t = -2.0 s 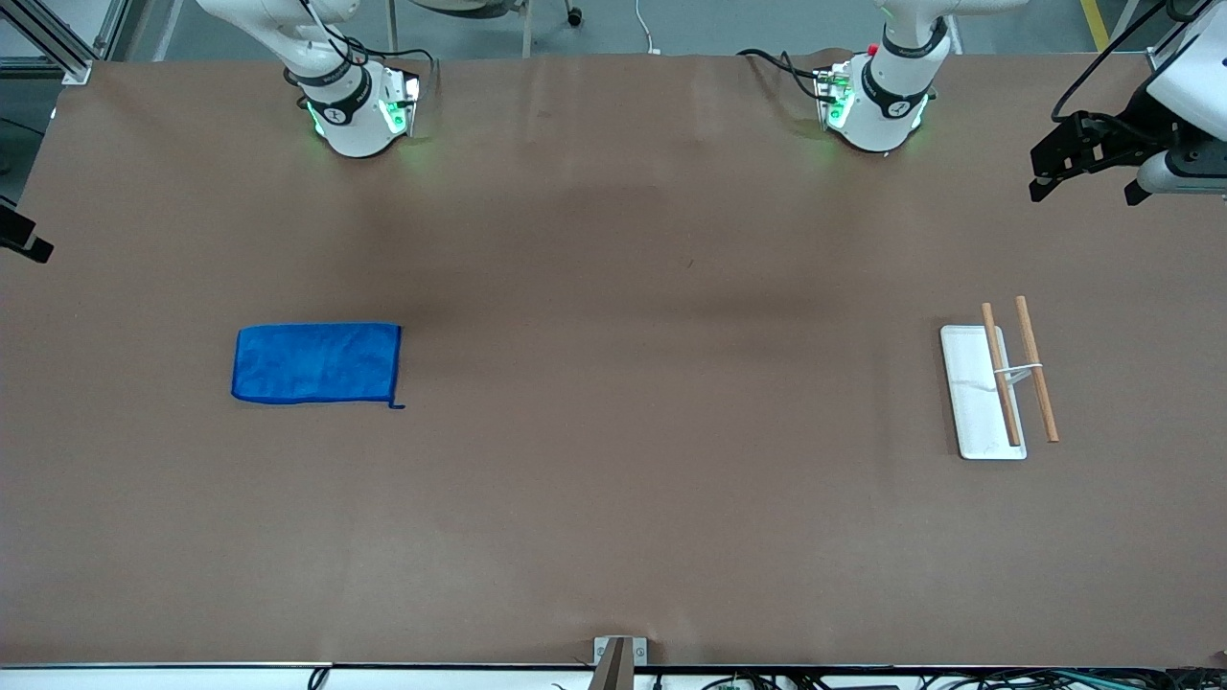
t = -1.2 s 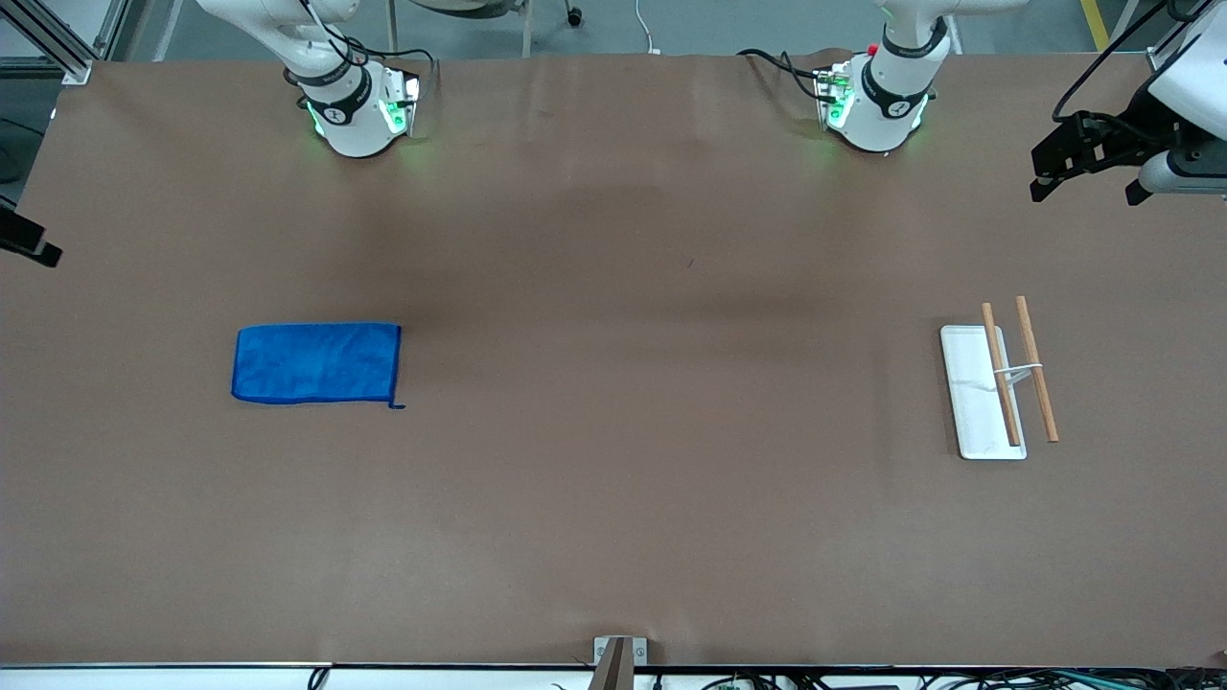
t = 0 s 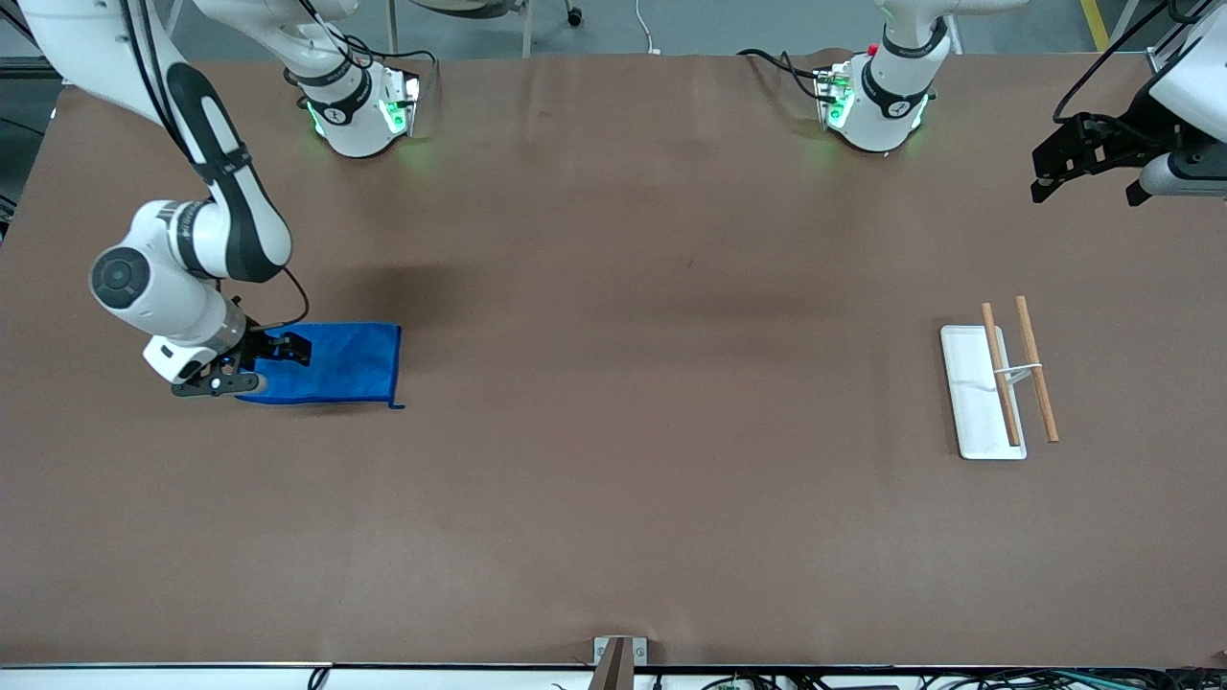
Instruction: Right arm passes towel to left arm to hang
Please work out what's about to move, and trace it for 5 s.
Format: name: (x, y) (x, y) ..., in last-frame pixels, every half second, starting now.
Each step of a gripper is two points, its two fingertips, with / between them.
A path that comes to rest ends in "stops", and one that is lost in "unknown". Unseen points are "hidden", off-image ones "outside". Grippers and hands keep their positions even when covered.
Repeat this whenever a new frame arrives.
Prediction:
blue towel: (316, 364) (320, 363) (323, 363) (319, 360) (298, 354) (366, 347) (456, 340) (566, 307) (626, 280) (647, 266) (654, 263)
robot's left gripper: (1037, 196)/(1124, 200) (1035, 196)/(1121, 200) (1034, 195)/(1120, 198) (1033, 194)/(1119, 198) (1025, 195)/(1110, 200) (965, 203)/(1029, 217) (846, 266)/(875, 282) (778, 283)/(775, 308) (706, 282)/(686, 302) (696, 277)/(672, 293) (692, 282)/(670, 296)
robot's right gripper: (251, 365)/(302, 360) (263, 368)/(311, 364) (282, 369)/(306, 367) (293, 359)/(296, 359) (270, 351)/(273, 351) (349, 343)/(352, 342) (447, 334)/(450, 334) (562, 298)/(564, 297) (632, 266)/(634, 265) (640, 259)/(642, 259) (645, 256)/(646, 256)

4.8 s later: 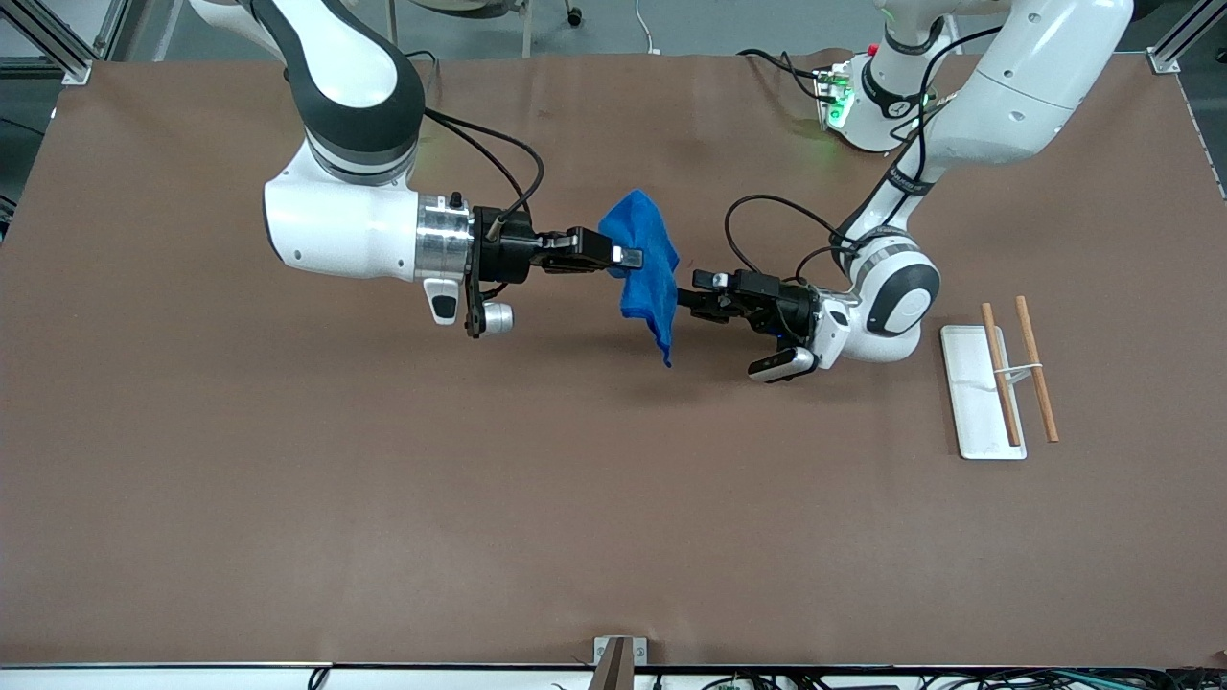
blue towel: (646, 266) (665, 259) (667, 259) (709, 299) (754, 343) (767, 348) (820, 334) (902, 338) (969, 351) (1016, 357) (1024, 361)
robot's left gripper: (693, 277)/(671, 293) (684, 284)/(664, 296) (685, 288)/(672, 296) (697, 300)/(696, 301) (751, 313)/(750, 313) (796, 320)/(796, 319) (841, 314)/(841, 314) (919, 322)/(919, 321) (1017, 334)/(1018, 334) (1088, 359)/(1089, 359) (1102, 368)/(1103, 367)
robot's right gripper: (640, 259)/(642, 259) (661, 249)/(663, 249) (664, 249)/(666, 248) (663, 250)/(666, 249) (589, 282)/(611, 275) (348, 316)/(401, 321) (132, 327)/(199, 342) (0, 262)/(77, 275) outside/(60, 261) stops

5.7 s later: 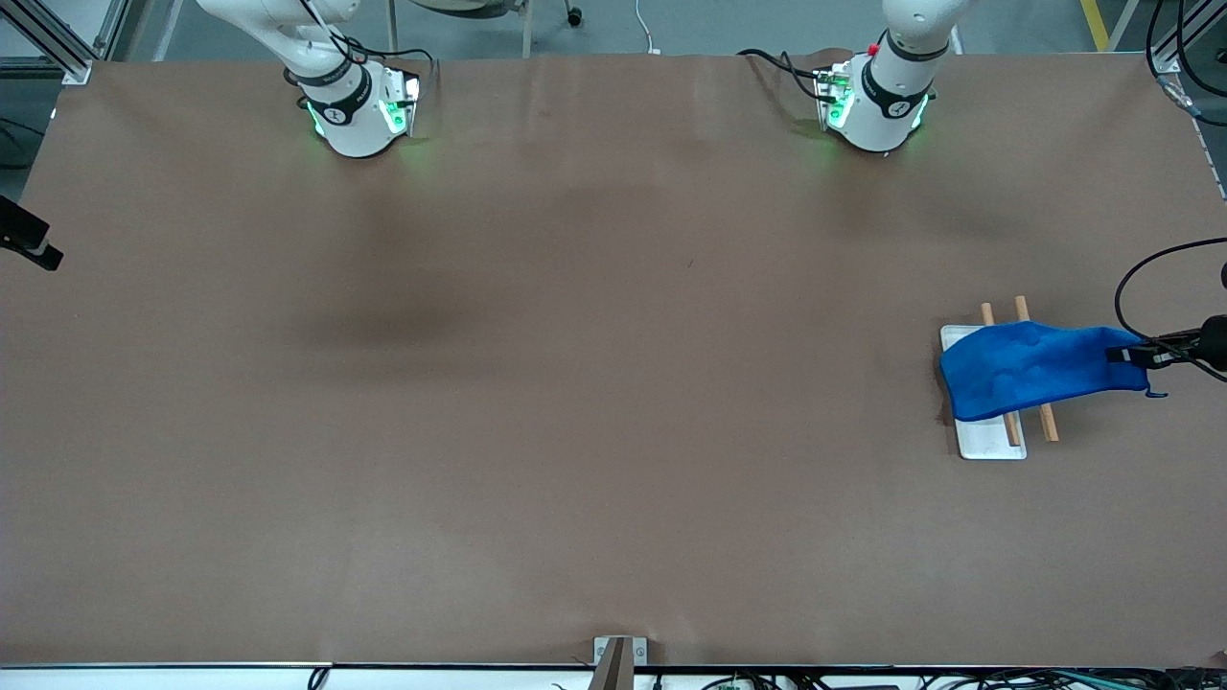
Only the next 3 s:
blue towel: (1035, 368) (1009, 368) (997, 368) stops
robot's left gripper: (1109, 356)/(1111, 355) (1109, 354)/(1134, 347) (1119, 372)/(1159, 355) (1090, 348)/(1140, 327) (1076, 311)/(1142, 294) (1098, 252)/(1184, 242) (1067, 199)/(1157, 196)

